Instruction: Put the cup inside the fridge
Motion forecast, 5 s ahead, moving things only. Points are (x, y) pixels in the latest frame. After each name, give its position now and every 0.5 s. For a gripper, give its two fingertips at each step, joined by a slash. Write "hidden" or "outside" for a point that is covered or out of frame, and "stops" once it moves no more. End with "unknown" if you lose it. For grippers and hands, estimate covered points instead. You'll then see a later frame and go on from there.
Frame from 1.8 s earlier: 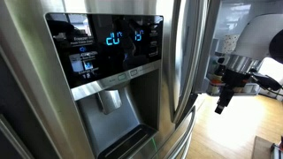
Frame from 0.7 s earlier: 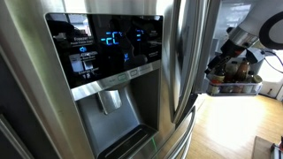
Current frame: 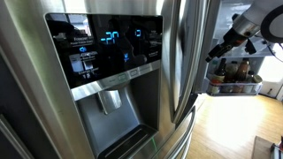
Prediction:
gripper: (217, 57)/(207, 61) (232, 35)/(219, 38) (238, 31)/(224, 34) (237, 31)/(224, 34) (237, 31)/(224, 34) (239, 29)/(225, 32) (242, 25)/(228, 27) (239, 26)/(225, 28) (239, 26)/(225, 28) (241, 26)/(227, 28) (249, 31)/(233, 31)

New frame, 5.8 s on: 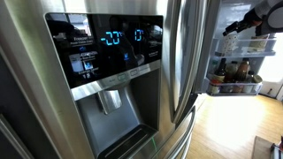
white dotted paper cup: (229, 44) (230, 44) (230, 44) (230, 42) (224, 30) (211, 34) (195, 43) hidden hidden hidden hidden
gripper: (236, 32)/(224, 35) (233, 33)/(222, 38) (229, 37)/(223, 40) (225, 35)/(224, 35) (220, 23)/(219, 23) (208, 21)/(208, 21) (189, 34)/(189, 34) (186, 35)/(186, 36) (184, 41)/(183, 41) (170, 46)/(170, 46) (160, 45)/(160, 46)

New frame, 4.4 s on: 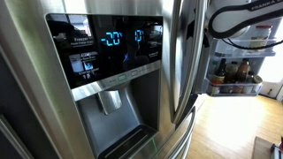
gripper: (173, 46)/(173, 46) (161, 46)/(161, 46) (156, 46)/(156, 47) (154, 47)/(154, 47) (151, 47)/(151, 47) (150, 50)/(150, 50) (151, 52)/(149, 53) (152, 50)/(147, 53) (152, 42)/(146, 45) (157, 39)/(148, 42) (169, 45)/(159, 46)

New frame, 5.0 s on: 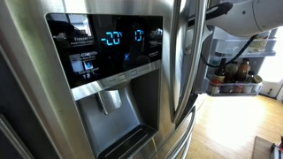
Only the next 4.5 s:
gripper: (169, 45)/(159, 46) (169, 46)/(160, 45) (169, 49)/(160, 48) (168, 50)/(158, 49) (175, 49)/(165, 49) (183, 45)/(173, 45) (196, 41)/(186, 43) (207, 36)/(196, 38) (217, 35)/(205, 35) (221, 35)/(209, 35)

